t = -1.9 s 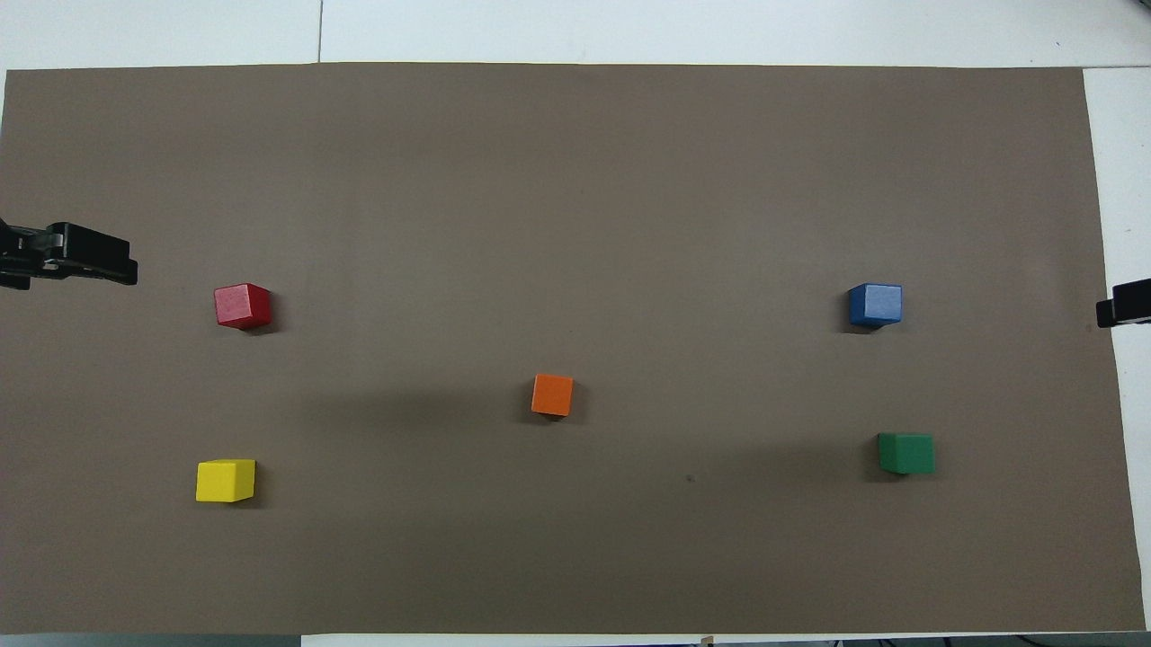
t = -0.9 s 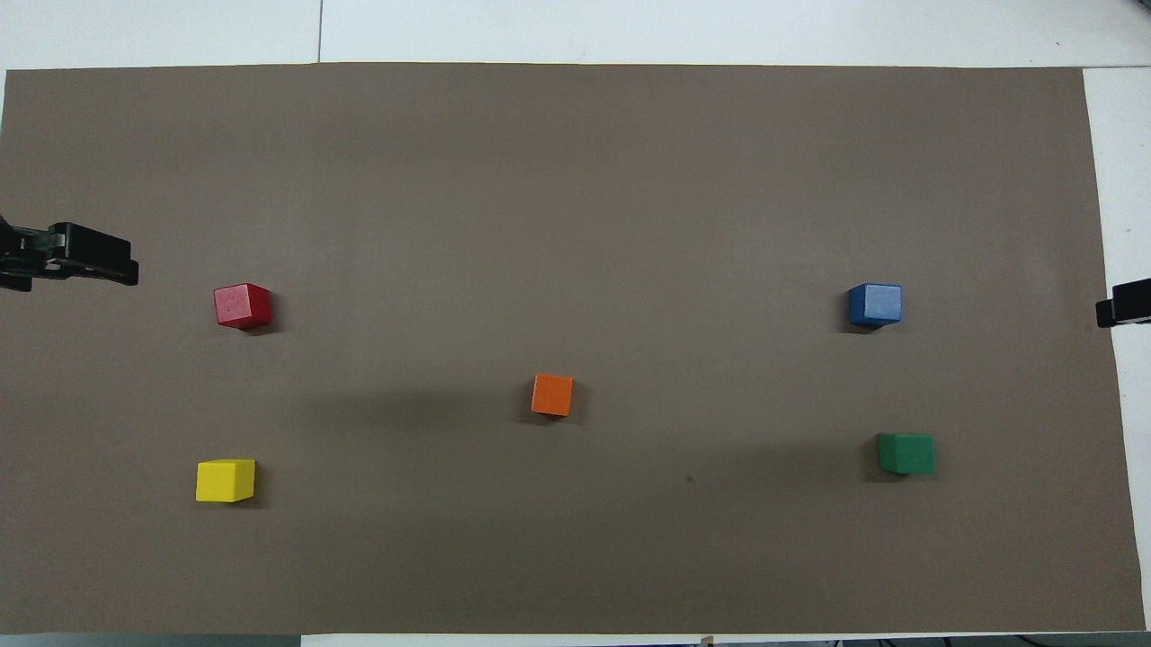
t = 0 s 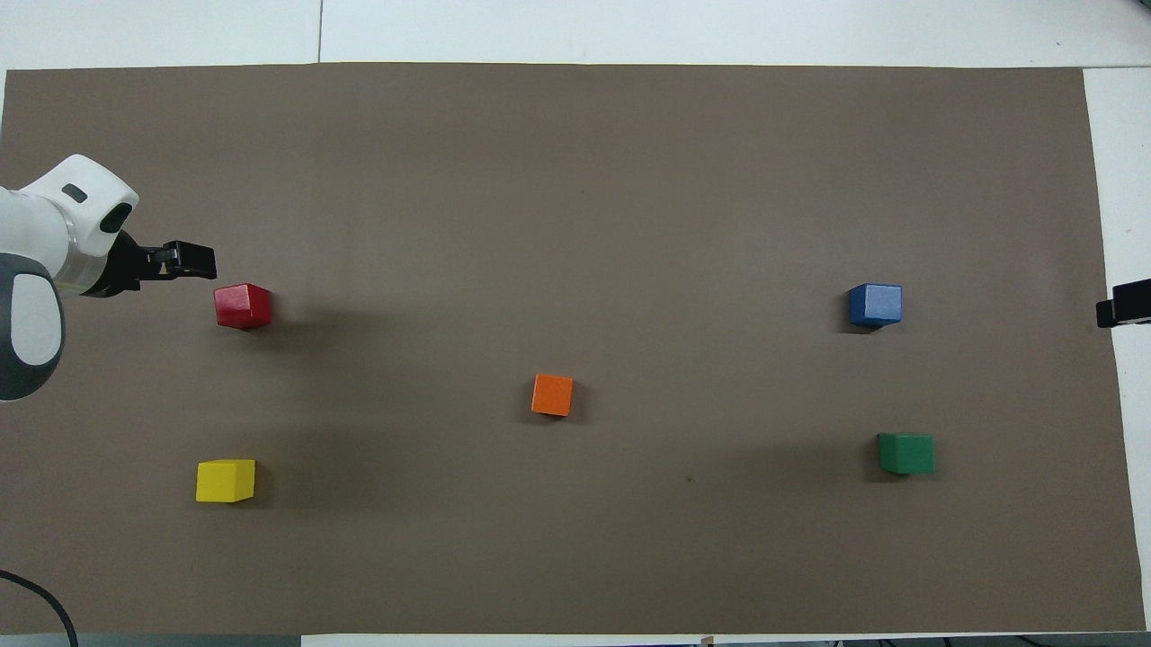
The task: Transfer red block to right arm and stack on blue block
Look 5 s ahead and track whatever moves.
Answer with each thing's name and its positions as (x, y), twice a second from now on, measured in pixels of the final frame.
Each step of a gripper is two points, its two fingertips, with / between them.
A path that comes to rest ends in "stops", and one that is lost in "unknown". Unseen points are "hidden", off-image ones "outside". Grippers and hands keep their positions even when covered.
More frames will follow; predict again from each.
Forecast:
red block: (243, 306) (243, 306) (243, 306) (245, 309) (236, 300) (253, 293) (327, 295) (396, 309) (451, 329) (479, 342) (503, 354)
robot's left gripper: (213, 267)/(143, 283) (244, 277)/(181, 296) (258, 282)/(197, 301) (258, 294)/(224, 304) (251, 280)/(214, 300) (286, 265)/(261, 309) (363, 261)/(352, 314) (401, 301)/(395, 353) (450, 302)/(451, 353) (482, 314)/(485, 364) (511, 327)/(514, 378)
robot's right gripper: outside/(1106, 314) outside/(1106, 314) outside/(1107, 314) (1137, 331)/(1046, 326) (974, 332)/(914, 328) (864, 317)/(832, 321) (752, 335)/(742, 343) (672, 343)/(684, 353) (564, 361)/(577, 363) (536, 350)/(550, 349) (509, 339)/(521, 337)

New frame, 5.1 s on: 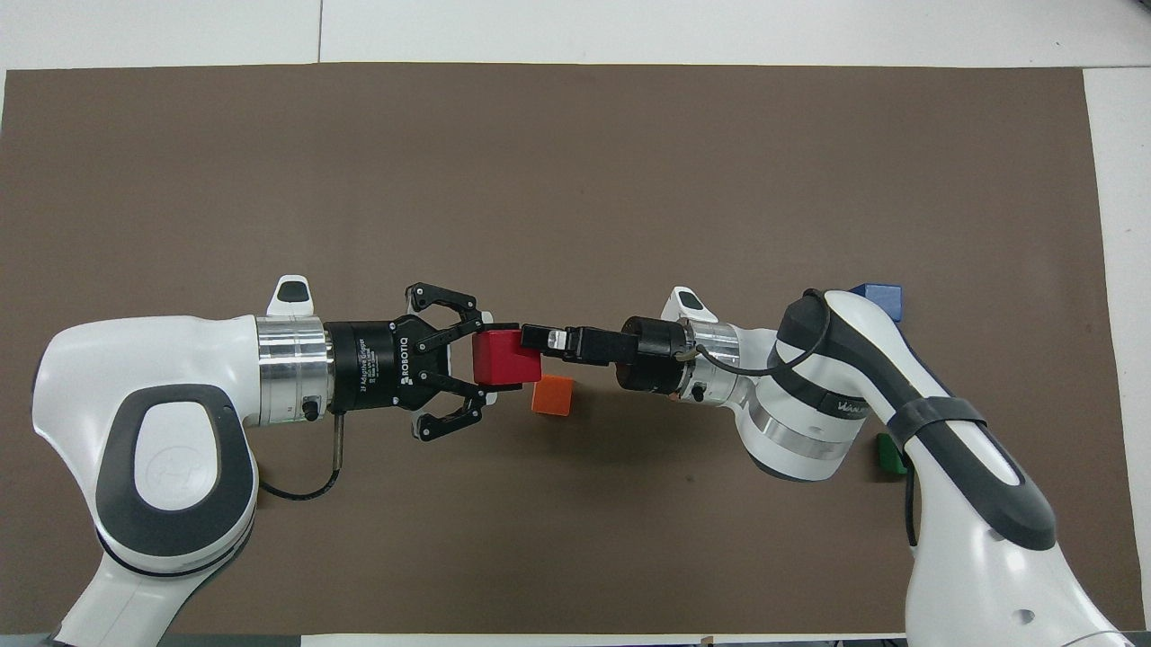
red block: (507, 356) (507, 356) (507, 356) (506, 354) (505, 354) (517, 346) (578, 329) (700, 321) (851, 316) (938, 290) (902, 274)
robot's left gripper: (511, 327)/(514, 378) (512, 327)/(515, 378) (511, 326)/(515, 377) (511, 326)/(515, 376) (510, 325)/(514, 376) (466, 283)/(478, 373) (320, 260)/(330, 353) (237, 288)/(214, 372) (185, 325)/(110, 383) (289, 385)/(190, 417) (190, 381)/(79, 388)
robot's right gripper: (509, 337)/(522, 334) (498, 341)/(510, 338) (485, 352)/(496, 349) (475, 350)/(482, 346) (474, 349)/(482, 346) (478, 344)/(485, 340) (544, 322)/(538, 317) (698, 315)/(681, 321) (896, 312)/(865, 325) (946, 286)/(905, 292) (915, 270)/(873, 273)

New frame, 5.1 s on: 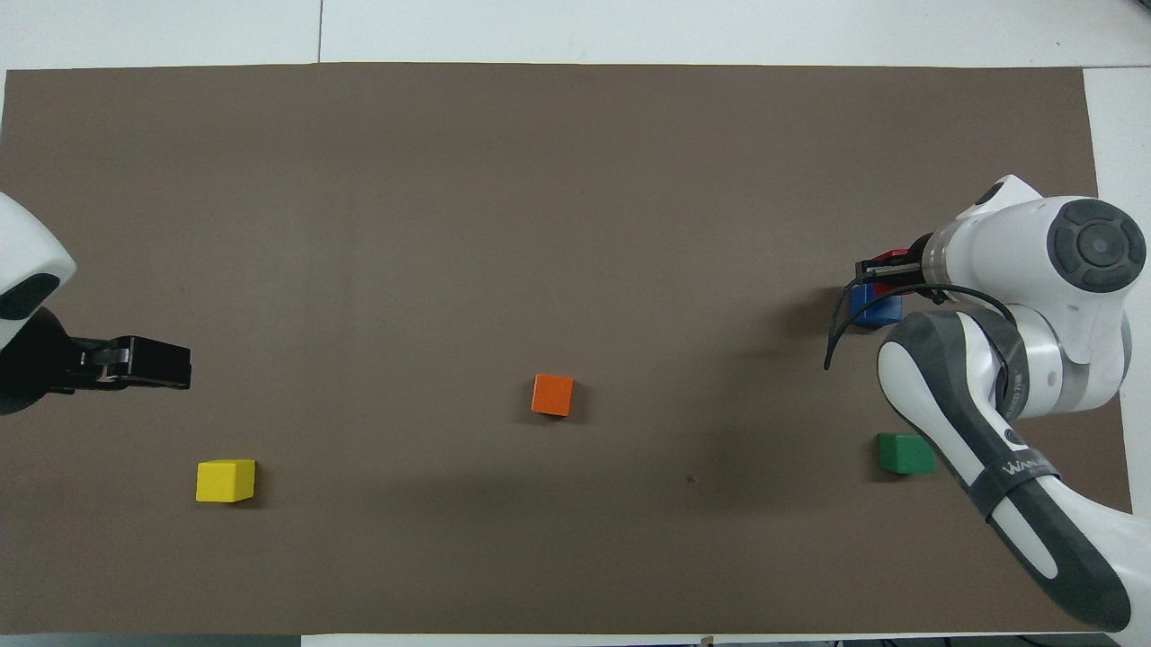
robot's left gripper: (176, 379)/(65, 385) (135, 358)/(30, 369) (161, 341)/(64, 351) (158, 314)/(62, 324) (157, 313)/(60, 324) (156, 312)/(59, 324) (155, 310)/(58, 322) (154, 302)/(56, 315) (152, 292)/(54, 304) stops
robot's right gripper: (909, 269)/(867, 272) (908, 269)/(866, 272) (910, 277)/(869, 277) (905, 283)/(865, 281) (899, 285)/(858, 283) (904, 293)/(859, 291) (917, 294)/(851, 290) (934, 262)/(864, 257) (963, 255)/(886, 249) (1010, 250)/(922, 242) (1079, 262)/(982, 259)

